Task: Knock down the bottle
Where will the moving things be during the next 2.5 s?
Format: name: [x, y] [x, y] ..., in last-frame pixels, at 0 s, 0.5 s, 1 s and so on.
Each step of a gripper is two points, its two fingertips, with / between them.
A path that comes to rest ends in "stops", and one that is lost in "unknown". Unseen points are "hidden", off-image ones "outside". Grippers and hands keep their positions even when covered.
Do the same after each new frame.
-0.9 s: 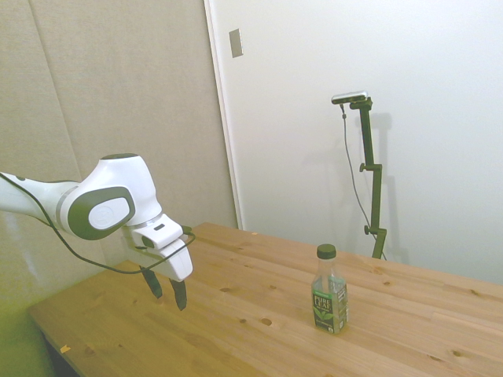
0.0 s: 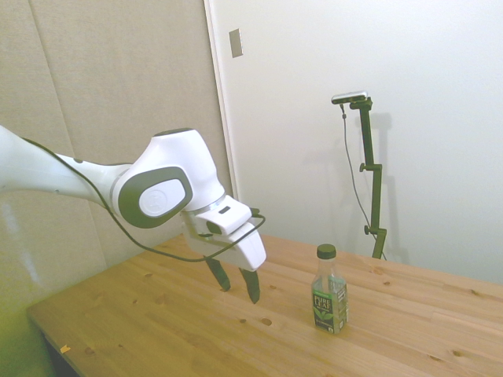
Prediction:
gripper: [261, 298]/[235, 286] [302, 286]/[273, 277] [331, 283]/[303, 275] [328, 276]/[313, 272] [324, 267]/[321, 266] [334, 246]/[334, 246]

